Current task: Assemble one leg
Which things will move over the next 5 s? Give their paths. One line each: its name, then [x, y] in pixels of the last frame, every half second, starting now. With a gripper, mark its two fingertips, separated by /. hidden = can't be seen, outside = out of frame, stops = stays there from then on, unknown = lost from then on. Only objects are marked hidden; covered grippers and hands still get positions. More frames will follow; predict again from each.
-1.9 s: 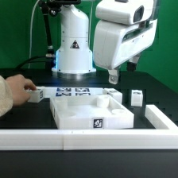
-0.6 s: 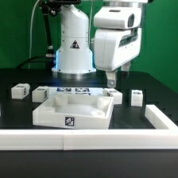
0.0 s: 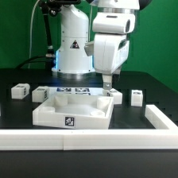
white square tabletop: [75, 111] [75, 111] [75, 111] [75, 111] [75, 111] [73, 111] [73, 111] [81, 113] [92, 115] [106, 119] [117, 122]
gripper: [109, 89]/[114, 82] [104, 93]/[108, 87] [89, 99]/[94, 92] [85, 107]/[90, 98] [85, 108]/[89, 101] [87, 105]/[88, 103] [87, 104]/[88, 104] [88, 105]/[88, 104] [89, 105]/[89, 105] [106, 111]/[106, 110] [114, 113]/[114, 112]

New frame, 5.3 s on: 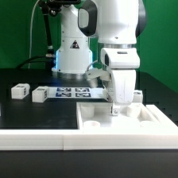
gripper: [115, 113]/[114, 111] [117, 117]/[111, 108] [117, 112]/[112, 104] [119, 96]/[116, 90] [114, 97]/[119, 91] [114, 95]/[133, 92] [115, 95]/[139, 92] [124, 94]/[149, 93] [127, 93]/[152, 93] [124, 92]/[149, 91] [127, 91]/[151, 91]

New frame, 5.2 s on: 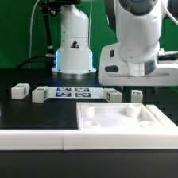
white table leg: [137, 98] [137, 98] [137, 98] [138, 98] [138, 97] [136, 83] [137, 74] [138, 74] [142, 74] [141, 75] [141, 76]
gripper: [127, 92]/[151, 92] [127, 95]/[151, 95] [127, 99]/[150, 99] [132, 99]/[147, 99] [134, 99]/[144, 99] [131, 85]/[142, 85] [133, 76]/[145, 75] [133, 73]/[145, 72] [136, 71]/[149, 70] [135, 69]/[148, 67] [135, 69]/[148, 67]

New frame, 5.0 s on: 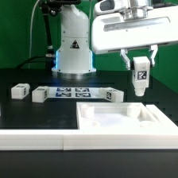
white table leg: [141, 76] [140, 80] [140, 81] [143, 89] [146, 96] [150, 103] [151, 106] stops
gripper: [135, 69]/[148, 67] [134, 74]/[147, 72] [133, 73]/[147, 72] [136, 80]/[151, 79] [142, 89]/[156, 87] [145, 94]/[159, 93] [146, 100]/[160, 99] [138, 102]/[166, 99] [135, 98]/[167, 95] [136, 85]/[168, 83] [136, 94]/[169, 90]

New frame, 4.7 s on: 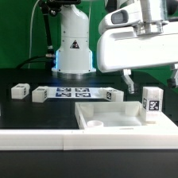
gripper: [137, 90]/[169, 87] [134, 96]/[167, 91] [139, 96]/[163, 92] [144, 95]/[159, 93] [144, 95]/[159, 94] [146, 95]/[158, 96] [145, 95]/[155, 97] [137, 95]/[168, 97] [139, 98]/[173, 98] [138, 100]/[170, 97] [147, 99]/[162, 98]

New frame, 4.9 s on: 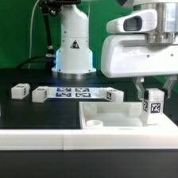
gripper: [145, 99]/[164, 98] [147, 99]/[162, 98] [146, 99]/[161, 100] [149, 98]/[158, 101] [145, 97]/[161, 103] [139, 98]/[170, 102] [138, 97]/[173, 98] [139, 100]/[170, 98] [147, 100]/[162, 99] [148, 99]/[164, 99] [149, 99]/[163, 101]

